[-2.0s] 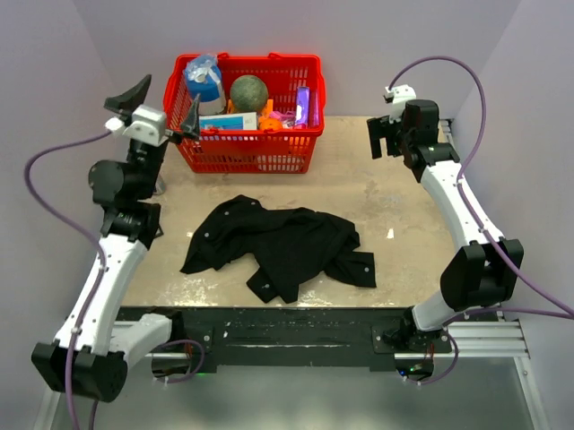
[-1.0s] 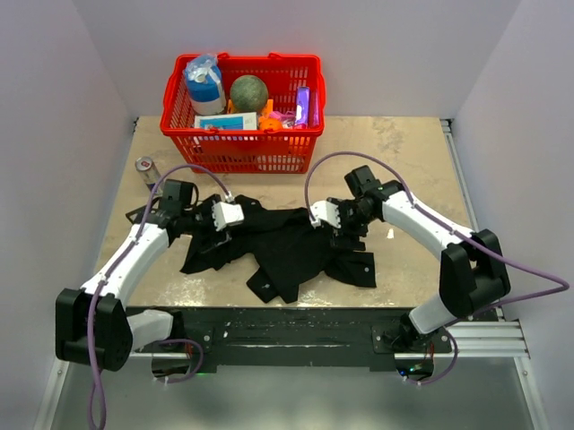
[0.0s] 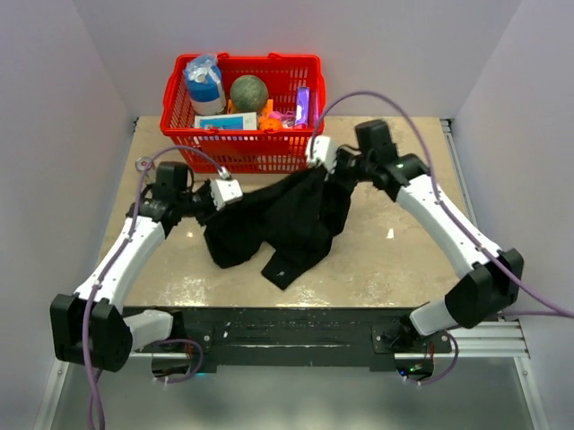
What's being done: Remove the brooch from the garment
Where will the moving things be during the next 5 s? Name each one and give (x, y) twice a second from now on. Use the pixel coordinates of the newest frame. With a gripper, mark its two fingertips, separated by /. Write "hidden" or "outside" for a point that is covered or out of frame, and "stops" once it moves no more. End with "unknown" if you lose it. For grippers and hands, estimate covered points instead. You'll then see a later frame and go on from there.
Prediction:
black buttoned shirt: (283, 220) (308, 182) (298, 208) (300, 211) (298, 212) (293, 212) (289, 210) (296, 185) (319, 197) (326, 211) (326, 211)
robot's left gripper: (226, 207)/(226, 207) (227, 131)/(227, 131) (224, 182)/(224, 182) (216, 203)/(225, 221) (228, 244)/(230, 264) (228, 242)/(230, 258) (228, 222)/(229, 225) (224, 182)/(237, 204) (229, 227)/(236, 247) (233, 219)/(242, 239) (238, 210)/(251, 226)
robot's right gripper: (328, 174)/(328, 174) (390, 148)/(390, 148) (383, 162)/(396, 155) (371, 193)/(385, 185) (378, 252)/(379, 228) (363, 263)/(357, 245) (340, 159)/(340, 158) (372, 66)/(372, 65) (483, 64)/(484, 64) (385, 158)/(405, 143) (328, 197)/(340, 179)

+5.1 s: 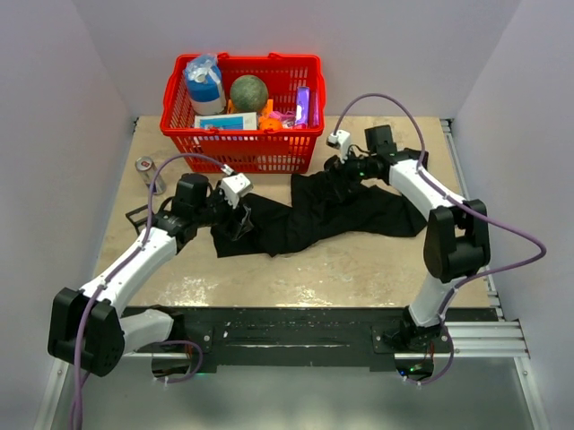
black buttoned shirt: (326, 211) (326, 211) (325, 210) (315, 173) (331, 182) (344, 198) (344, 198) (345, 195) (347, 190) (339, 172) (336, 147)
round blue brooch: hidden hidden hidden hidden (360, 164) (365, 178) (359, 178) (366, 173) (375, 171) (390, 160) (409, 140)
robot's left gripper: (239, 210)/(253, 226) (244, 215)/(256, 225) (252, 203)/(252, 203) (212, 131)/(212, 131) (192, 141)/(213, 154) (244, 198)/(257, 228) (280, 233)/(283, 261) (290, 240)/(288, 262) (293, 249)/(293, 249) (245, 113)/(245, 113) (210, 81)/(210, 81)
robot's right gripper: (321, 197)/(335, 179) (318, 192)/(330, 186) (328, 178)/(328, 178) (387, 93)/(387, 93) (398, 79)/(398, 79) (378, 91)/(378, 91) (378, 93)/(378, 93) (397, 90)/(397, 90) (401, 89)/(401, 89) (443, 83)/(443, 83) (468, 58)/(468, 58)

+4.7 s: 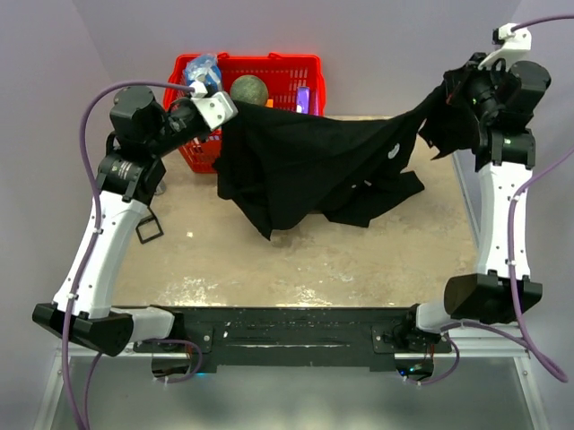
black buttoned shirt: (325, 160) (345, 138) (351, 169) (345, 234) (342, 259) (342, 259) (342, 259) (342, 259) (334, 213) (352, 161) (366, 152)
round blue brooch: (394, 150) (420, 132) (426, 143) (397, 191) (376, 221) (376, 221) (376, 221) (376, 221) (379, 180) (402, 150) (440, 159)
robot's left gripper: (232, 99)/(232, 99) (185, 64)/(185, 64) (166, 49)/(166, 49) (242, 202)/(243, 202) (270, 201)/(278, 220) (280, 232)/(285, 248) (283, 240)/(285, 253) (283, 250)/(283, 250) (256, 150)/(256, 150) (235, 112)/(235, 112) (186, 83)/(186, 83)
robot's right gripper: (448, 72)/(448, 72) (500, 36)/(500, 36) outside (386, 141)/(386, 141) (381, 155)/(381, 155) (381, 155)/(381, 155) (383, 157)/(383, 157) (383, 156)/(383, 156) (412, 112)/(412, 112) (457, 78)/(457, 78) outside

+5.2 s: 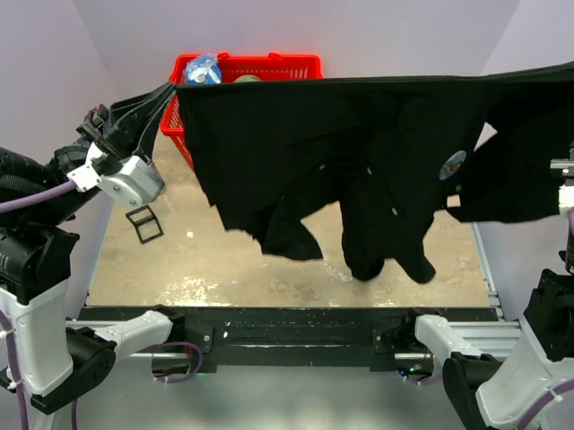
black buttoned shirt: (368, 154) (354, 221) (342, 243) (336, 255) (336, 255) (335, 251) (332, 244) (332, 242) (332, 242) (329, 242) (325, 245)
round blue brooch: (453, 165) (418, 175) (385, 194) (365, 207) (364, 208) (365, 206) (366, 202) (366, 202) (366, 202) (363, 202) (359, 202)
robot's left gripper: (174, 80)/(174, 80) (245, 157)/(245, 157) (253, 172)/(253, 175) (251, 182)/(255, 200) (248, 248)/(246, 258) (259, 250)/(258, 259) (233, 218)/(233, 226) (247, 191)/(247, 203) (255, 188)/(259, 198) (226, 198)/(231, 206) (227, 198)/(234, 208)
robot's right gripper: outside (476, 88)/(476, 88) (387, 148)/(387, 148) (388, 143)/(407, 120) (397, 235)/(401, 229) (396, 243)/(399, 238) (414, 223)/(417, 220) (411, 191)/(417, 183) (389, 168)/(396, 163) (393, 157)/(398, 153) (385, 138)/(395, 132)

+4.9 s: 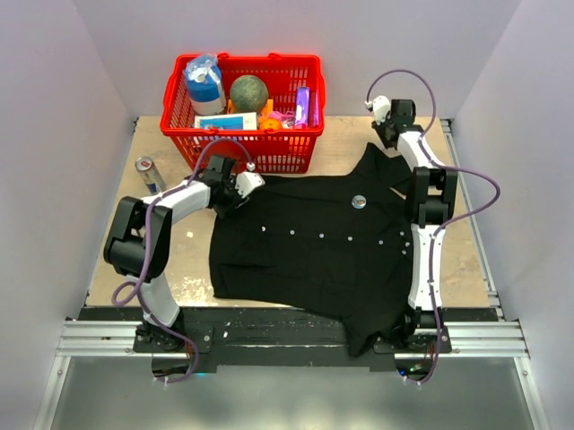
robot's left gripper: (224, 202)/(230, 211) (236, 188)/(243, 198) (234, 197)/(241, 206) (238, 200)/(245, 211) (318, 173)/(322, 191) (345, 191)/(350, 205) (337, 199)/(343, 211) stops
robot's right gripper: (387, 140)/(392, 137) (391, 144)/(413, 129) (400, 180)/(407, 175) (409, 151)/(409, 150) (398, 135)/(413, 130) (370, 192)/(374, 192) (358, 200)/(366, 201) (355, 198)/(362, 199) (354, 200)/(359, 201) (350, 197)/(356, 199) (349, 199)/(352, 200)

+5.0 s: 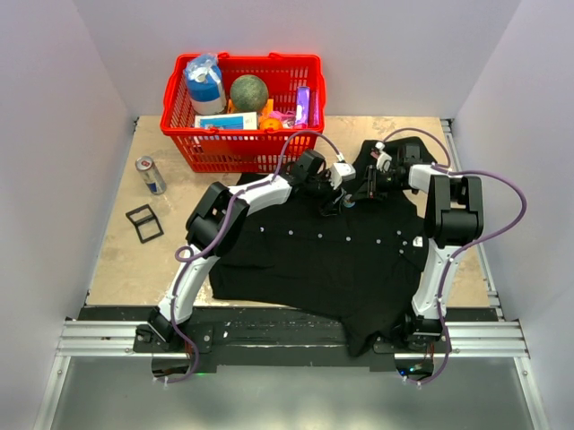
round blue brooch: (349, 201) (344, 194) (345, 191) (346, 191) (348, 192) (349, 192) (346, 186) (339, 192) (335, 204) (333, 210) (332, 211)
robot's left gripper: (333, 201)/(339, 212) (326, 192)/(331, 207) (339, 181)/(343, 198) (341, 182)/(342, 197) (344, 189)/(343, 196) (345, 189)/(345, 189) (341, 184)/(341, 184) (335, 197)/(335, 197) (333, 205)/(333, 205) (329, 212)/(329, 212) (328, 213)/(329, 214)
robot's right gripper: (350, 200)/(352, 200) (347, 196)/(347, 196) (347, 193)/(347, 193) (346, 190)/(347, 190) (347, 192)/(347, 192) (348, 188)/(348, 194) (358, 180)/(360, 185) (363, 186)/(368, 184) (352, 194)/(356, 187) (338, 211)/(339, 202) (338, 216)/(340, 208)

